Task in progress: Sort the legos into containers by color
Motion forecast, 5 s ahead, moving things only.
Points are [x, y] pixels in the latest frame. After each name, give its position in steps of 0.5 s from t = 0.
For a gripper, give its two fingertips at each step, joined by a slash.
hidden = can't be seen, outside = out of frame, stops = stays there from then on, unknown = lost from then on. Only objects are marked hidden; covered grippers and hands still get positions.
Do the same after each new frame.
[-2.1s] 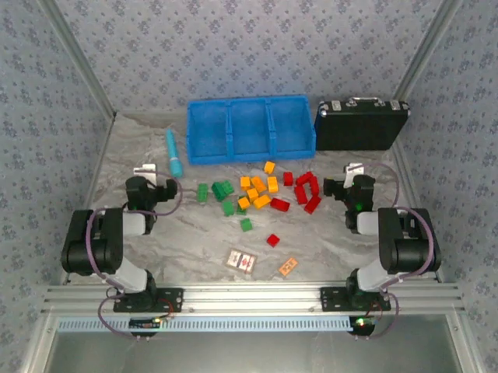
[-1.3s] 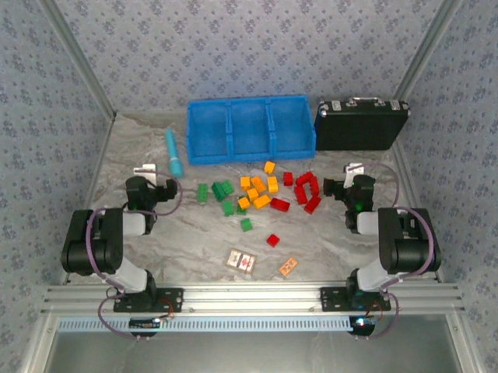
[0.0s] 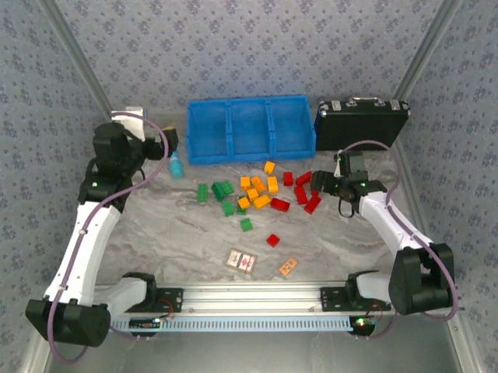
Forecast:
long red brick: [314, 186] [314, 186] [314, 186] hidden hidden [286, 145] stops
long red brick: [304, 178] [304, 178] [304, 178] [304, 178] [304, 178] [304, 178] [304, 178] [304, 178] [303, 176] [302, 156] [295, 128]
robot's left gripper: [138, 129]/[170, 129] [149, 154]/[180, 159] [159, 166]/[188, 173] [164, 168]/[192, 178] [164, 168]/[193, 181] [169, 170]/[197, 186] [172, 173]/[199, 191] [170, 176]/[197, 194] [169, 180]/[196, 197] [171, 180]/[198, 197] [175, 182]/[201, 198]
robot's right gripper: [317, 180]/[339, 185] [310, 186]/[328, 189] [311, 187]/[319, 188] [315, 168]/[320, 169] [294, 135]/[299, 135] [286, 138]/[294, 137] [295, 147]/[307, 148] [301, 171]/[314, 177] [305, 175]/[311, 178] [302, 147]/[307, 149] [290, 130]/[294, 131]

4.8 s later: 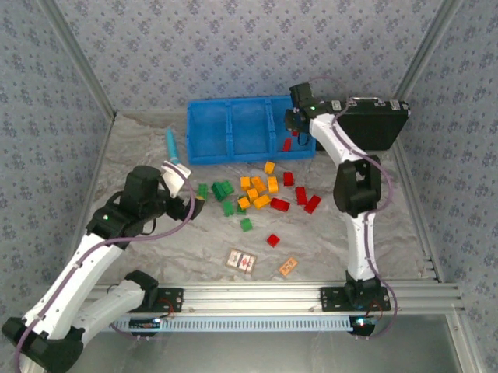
long red brick: [295, 128] hidden [284, 124] stops
short red brick: [288, 179] [288, 179] [288, 179] [288, 179] [289, 179] hidden hidden [293, 143] hidden hidden hidden
robot's left gripper: [173, 181]/[200, 198] [175, 183]/[201, 199] [174, 185]/[201, 200] [174, 186]/[201, 200] [176, 187]/[203, 200] [179, 184]/[205, 197] [178, 173]/[206, 185] [171, 121]/[203, 137] [166, 125]/[199, 141] [162, 123]/[196, 139] [158, 121]/[193, 137]
robot's right gripper: [293, 123]/[298, 124] [286, 133]/[296, 133] [285, 147]/[300, 147] [281, 172]/[298, 172] [286, 177]/[295, 177] [292, 157]/[300, 157] [286, 136]/[294, 136] [284, 139]/[298, 139] [296, 167]/[313, 166] [292, 187]/[307, 185] [295, 192]/[304, 191]

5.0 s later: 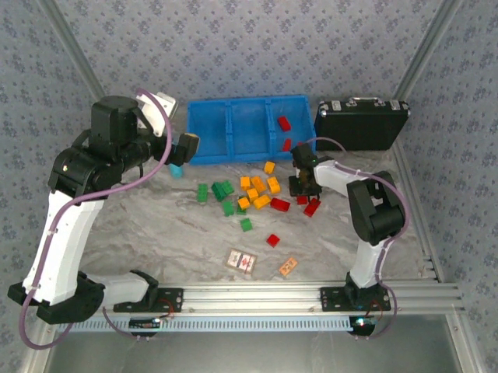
long red brick: [301, 196] [294, 163] [293, 149] [292, 141] [292, 141] [292, 141] [292, 141] [292, 141] [292, 142] [292, 143] hidden
long red brick: [312, 207] [312, 207] [312, 207] [312, 207] [312, 207] [312, 207] [313, 207] [316, 198] [308, 150] hidden [285, 134]
robot's left gripper: [158, 121]/[193, 137] [153, 123]/[187, 140] [138, 119]/[175, 137] [145, 119]/[181, 140] [137, 124]/[175, 145] [139, 128]/[176, 149] [140, 129]/[177, 150] [141, 128]/[178, 149] [146, 126]/[181, 148] [156, 125]/[187, 148] [146, 127]/[180, 150]
robot's right gripper: [295, 192]/[304, 191] [290, 160]/[297, 160] [282, 130]/[288, 130] [287, 137]/[300, 137] [311, 173]/[325, 174] [314, 207]/[330, 215] [309, 202]/[323, 212] [314, 204]/[321, 208] [299, 136]/[306, 138] [283, 129]/[292, 129] [288, 146]/[301, 144]

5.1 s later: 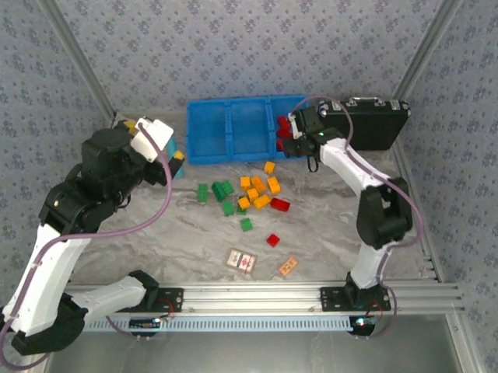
long red brick: [280, 204] [280, 204] hidden hidden hidden hidden hidden hidden [286, 129] stops
robot's left gripper: [141, 128]/[177, 151] [145, 130]/[181, 152] [142, 133]/[178, 155] [145, 131]/[181, 153] [147, 125]/[182, 148] [149, 123]/[182, 145] [153, 121]/[185, 144] [143, 123]/[179, 148] [120, 125]/[162, 148] [119, 134]/[159, 158] [117, 140]/[158, 165]
robot's right gripper: [289, 148]/[303, 145] [274, 200]/[285, 189] [276, 211]/[284, 198] [277, 209]/[283, 199] [284, 200]/[287, 196] [291, 130]/[296, 126] [284, 130]/[292, 126] [290, 131]/[305, 126] [275, 211]/[291, 210] [272, 239]/[287, 246] [271, 234]/[284, 245]

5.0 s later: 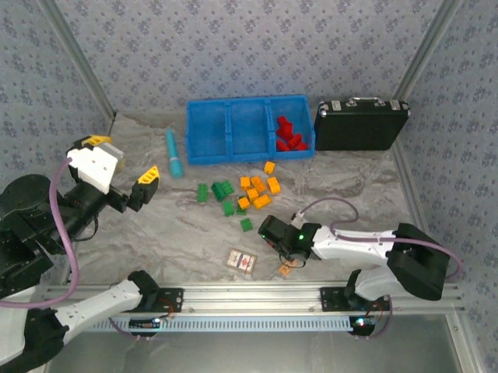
small square red brick: [273, 240] [273, 240] hidden hidden hidden hidden hidden [300, 131] [300, 131] [300, 131] hidden
long orange brick: [274, 185] [274, 185] [274, 185] [274, 185] [274, 185] [274, 185] [274, 185] [274, 185] hidden [275, 183] [269, 156]
robot's left gripper: [117, 140]/[158, 165] [109, 137]/[152, 162] [105, 136]/[149, 160] [122, 129]/[163, 155] [145, 119]/[181, 143] [158, 111]/[192, 131] [161, 117]/[194, 138] [165, 119]/[196, 136] [157, 123]/[189, 136] [163, 122]/[195, 133] [155, 118]/[187, 125]
robot's right gripper: [271, 234]/[284, 245] [270, 236]/[281, 246] [273, 238]/[279, 242] [289, 136]/[296, 138] [285, 120]/[291, 121] [285, 125]/[297, 126] [275, 129]/[291, 127] [271, 179]/[289, 174] [269, 192]/[286, 187] [268, 182]/[276, 180] [268, 162]/[275, 160]

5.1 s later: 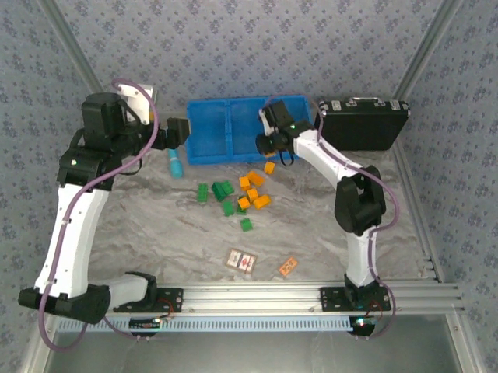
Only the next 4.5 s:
long orange brick: [268, 149] [258, 126] [256, 135] [254, 143] stops
robot's left gripper: [154, 116]/[185, 122] [150, 113]/[180, 115] [152, 115]/[180, 116] [145, 118]/[174, 120] [144, 121]/[173, 123] [144, 121]/[173, 123] [145, 121]/[174, 123] [144, 122]/[174, 124] [146, 121]/[176, 123] [141, 119]/[172, 122]
robot's right gripper: [262, 146]/[270, 145] [252, 122]/[260, 121] [247, 135]/[257, 133] [264, 154]/[275, 154] [263, 163]/[278, 165] [265, 166]/[278, 167] [270, 168]/[277, 168] [248, 127]/[256, 127] [250, 135]/[259, 134] [246, 145]/[260, 142]

